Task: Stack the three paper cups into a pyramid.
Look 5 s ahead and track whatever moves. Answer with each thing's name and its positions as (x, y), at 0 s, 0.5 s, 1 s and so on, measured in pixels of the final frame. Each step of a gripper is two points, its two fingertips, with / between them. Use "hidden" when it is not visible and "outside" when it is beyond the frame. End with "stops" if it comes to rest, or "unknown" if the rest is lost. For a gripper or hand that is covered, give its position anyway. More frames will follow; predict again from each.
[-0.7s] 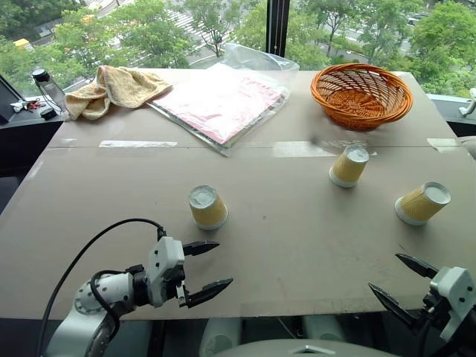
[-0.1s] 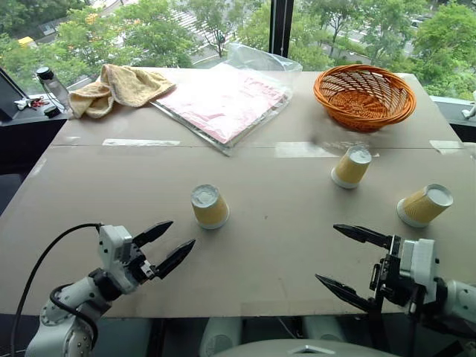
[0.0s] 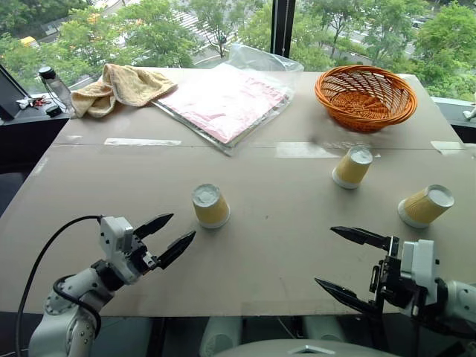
yellow paper cup: (210, 207) (231, 200) (253, 192) (262, 192) stops
yellow paper cup: (422, 204) (422, 204) (422, 204) (422, 204) (423, 203) (428, 201) (424, 199) (381, 196) (327, 195) (295, 193) (295, 193)
left gripper: (174, 213)/(196, 231) (212, 195)/(230, 213) (251, 176)/(265, 195) (263, 168)/(275, 188) (258, 164)/(268, 191) (276, 177)/(280, 217) (277, 174)/(284, 216) (249, 180)/(256, 219) (214, 190)/(221, 224) (194, 195)/(200, 227) (199, 192)/(205, 224)
right gripper: (330, 228)/(314, 278) (343, 227)/(321, 272) (355, 225)/(329, 265) (387, 221)/(351, 249) (435, 206)/(391, 217) (451, 195)/(421, 194) (448, 190)/(420, 188) (401, 183)/(377, 188) (342, 177)/(322, 190) (308, 169)/(288, 190) (331, 151)/(305, 174)

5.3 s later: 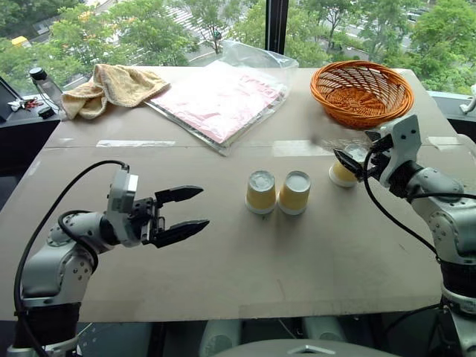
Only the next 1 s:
yellow paper cup: (349, 167) (350, 164) (302, 149)
left gripper: (204, 190)/(210, 221) (205, 195)/(210, 226) (192, 192)/(198, 223)
right gripper: (364, 132)/(333, 150) (366, 149)/(344, 156) (317, 125)/(295, 146)

